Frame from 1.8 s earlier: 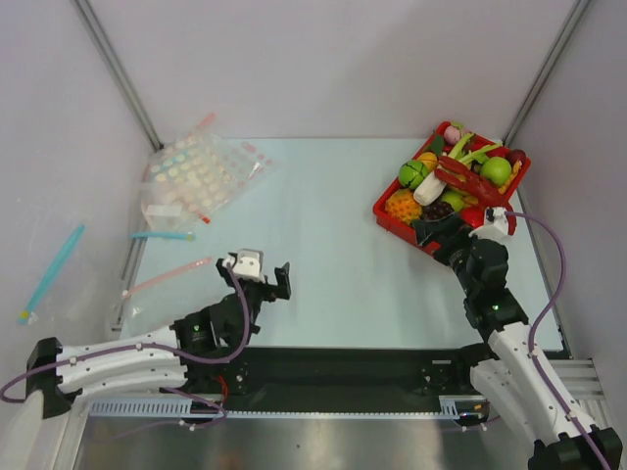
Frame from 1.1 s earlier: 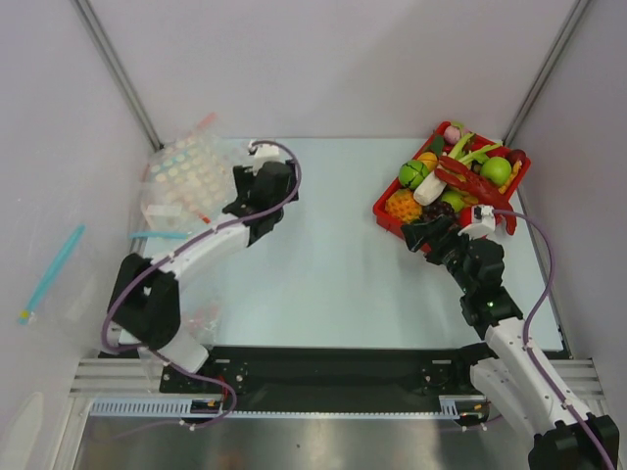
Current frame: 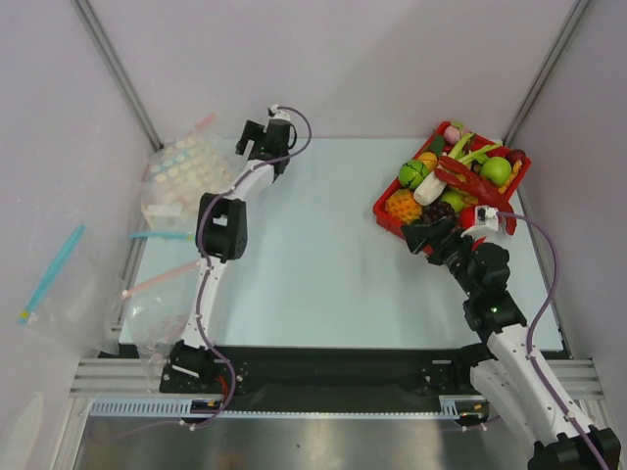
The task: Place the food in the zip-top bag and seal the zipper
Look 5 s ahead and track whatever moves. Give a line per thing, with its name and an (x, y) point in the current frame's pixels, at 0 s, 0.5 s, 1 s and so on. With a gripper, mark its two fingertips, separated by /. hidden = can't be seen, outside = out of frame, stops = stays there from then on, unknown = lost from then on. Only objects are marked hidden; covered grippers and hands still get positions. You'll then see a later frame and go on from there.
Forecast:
clear zip-top bag with red zipper: (186, 180) (186, 181) (201, 185) (242, 196) (281, 216) (259, 209) (220, 208) (197, 215) stops
robot's left gripper: (239, 147)/(263, 154) (248, 161)/(249, 161) (251, 155)/(251, 155) (258, 144)/(258, 144) (270, 189)/(270, 189) (241, 171)/(241, 171) (190, 176)/(190, 176) (135, 195)/(168, 179) (220, 160)/(252, 167) (257, 149)/(283, 161) (254, 162)/(277, 176)
robot's right gripper: (403, 226)/(425, 233) (404, 226)/(426, 233) (401, 227)/(423, 235) (396, 229)/(419, 234) (394, 233)/(417, 238) (394, 233)/(417, 236) (394, 233)/(417, 236) (394, 233)/(417, 236) stops

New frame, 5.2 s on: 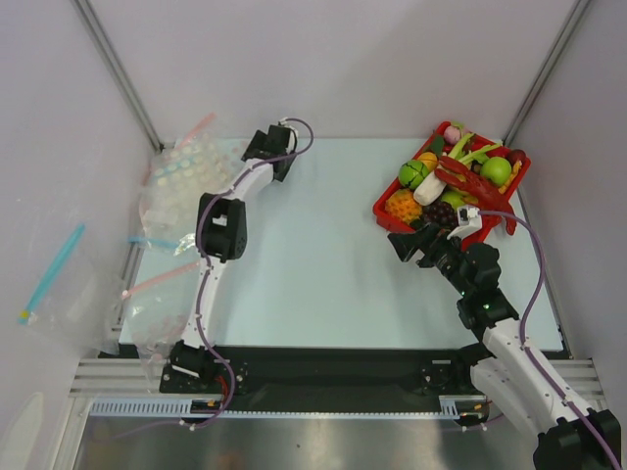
clear zip-top bag with pink dots: (211, 169) (208, 169) (218, 169) (260, 169) (318, 219) (314, 257) (342, 283) (400, 292) (386, 306) (370, 301) (340, 299)
clear zip-top bag with red zipper: (199, 217) (199, 218) (203, 221) (223, 231) (240, 254) stops
robot's left gripper: (248, 161)/(272, 174) (254, 173)/(255, 174) (256, 181)/(256, 181) (288, 132)/(288, 132) (322, 220)/(322, 220) (331, 255)/(331, 255) (352, 245)/(352, 245) (412, 261)/(412, 261) (360, 277)/(360, 277) (332, 263)/(332, 263) (288, 253)/(292, 254)
robot's right gripper: (390, 234)/(412, 236) (390, 234)/(412, 236) (392, 233)/(413, 235) (391, 234)/(413, 236) (394, 233)/(418, 235) (395, 233)/(419, 235) (389, 239)/(412, 241) (406, 234)/(431, 240) (410, 234)/(435, 240) (405, 237)/(430, 243) (396, 240)/(420, 244)

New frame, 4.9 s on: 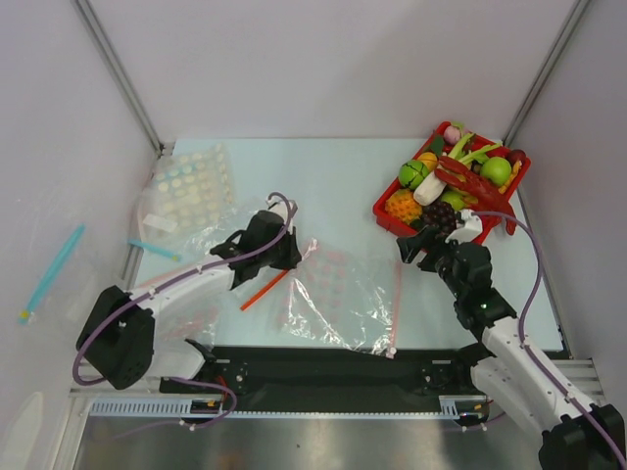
clear zip-top bag with pink dots: (342, 299) (329, 302) (324, 304) (324, 304) (317, 305) (316, 305) (313, 305) (311, 305) (309, 303) (311, 280) (314, 258)
robot's left gripper: (298, 257)/(300, 257) (267, 244)/(300, 249) (307, 256)/(335, 267) (316, 256)/(343, 267) (320, 255)/(346, 265) (333, 268)/(357, 280) (350, 287)/(360, 293) (360, 292)/(364, 294) (363, 291)/(367, 293) (363, 287)/(366, 289) (345, 260)/(359, 268)
robot's right gripper: (399, 239)/(423, 243) (394, 244)/(412, 246) (390, 254)/(398, 256) (386, 276)/(401, 280) (380, 285)/(384, 286) (377, 283)/(382, 284) (372, 291)/(379, 292) (370, 290)/(375, 291) (367, 292)/(371, 293) (368, 292)/(368, 292) (367, 273)/(367, 273)

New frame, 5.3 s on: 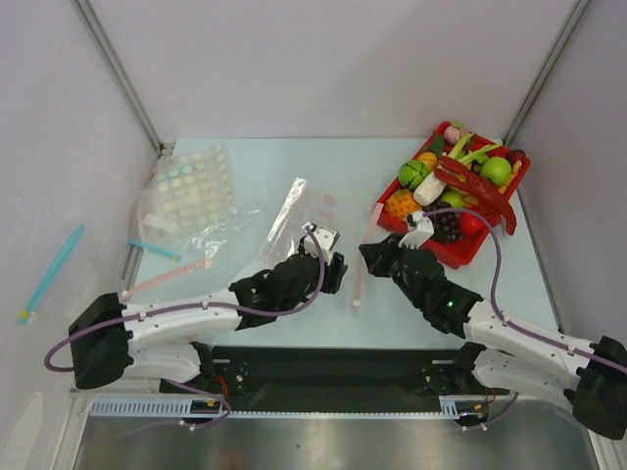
clear zip-top bag with pink dots: (315, 245) (330, 239) (333, 245) (334, 242) (330, 238) (331, 238) (331, 238) (329, 239) (324, 243) stops
robot's left gripper: (329, 256)/(346, 266) (329, 253)/(351, 267) (339, 261)/(357, 276) (350, 269)/(351, 270) (343, 262)/(343, 262) (342, 262)/(342, 262) (343, 264)/(343, 264) (342, 264)/(342, 264) (342, 266)/(342, 266) stops
robot's right gripper: (362, 246)/(362, 246) (361, 243)/(361, 243) (361, 243)/(361, 243) (362, 244)/(362, 244) (357, 244)/(369, 246) (349, 246)/(361, 247) (343, 252)/(355, 251) (344, 252)/(356, 251) (344, 252)/(357, 250) (344, 253)/(355, 252) (356, 253)/(356, 253)

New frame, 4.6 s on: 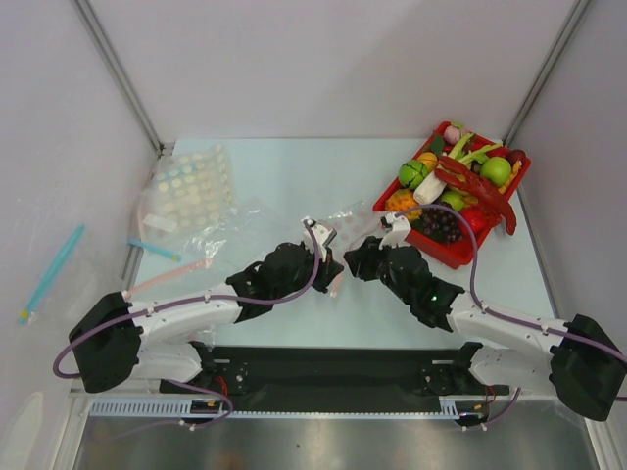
clear zip-top bag with pink dots: (326, 245) (325, 245) (317, 247) (311, 249) (312, 248) (314, 249) (314, 238) (317, 244) (318, 246) (320, 246) (324, 247)
robot's left gripper: (343, 267)/(343, 267) (345, 269)/(345, 269) (340, 265)/(342, 267) (333, 259)/(333, 259) (333, 257)/(333, 257) (326, 258)/(326, 258) (315, 243)/(315, 243) (333, 261)/(333, 261) stops
robot's right gripper: (345, 253)/(354, 252) (356, 253)/(356, 253) (344, 260)/(344, 260) (337, 262)/(337, 262) (343, 254)/(355, 253) (350, 256)/(354, 255) (342, 255)/(344, 254) (348, 251)/(357, 251) (384, 231)/(400, 234) (445, 205)/(455, 224) (452, 189)/(451, 211)

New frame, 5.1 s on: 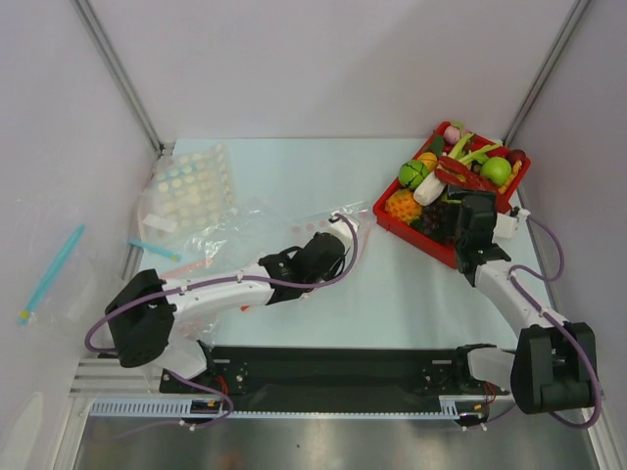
clear zip-top bag with pink dots: (324, 247) (326, 248) (327, 249) (327, 249) (327, 249) (314, 245) (289, 240) (272, 238) (274, 236) (280, 235) (290, 239)
red toy lobster: (475, 188) (476, 187) (478, 186) (482, 175) (475, 164) (420, 181) (357, 222) (335, 244) (334, 249) (331, 260) (332, 262)
green toy apple: (496, 170) (496, 170) (498, 168) (505, 159) (505, 161) (503, 165) (497, 171) (495, 175) stops
robot's left gripper: (334, 257)/(334, 257) (337, 259)/(337, 259) (339, 261)/(339, 261) (339, 262)/(339, 262) (339, 262)/(339, 262) (331, 254)/(331, 254) (305, 240)/(305, 240) (272, 226)/(272, 226) (279, 234)/(279, 234) (274, 231)/(274, 231) (298, 236)/(298, 236)
robot's right gripper: (453, 186)/(451, 208) (455, 184)/(450, 205) (461, 176)/(457, 193) (466, 176)/(465, 181) (479, 166)/(478, 171) (414, 195)/(416, 197) (361, 243)/(363, 242) (359, 249)/(361, 248) (362, 249)/(364, 248) (355, 262)/(356, 262) (355, 255)/(356, 255)

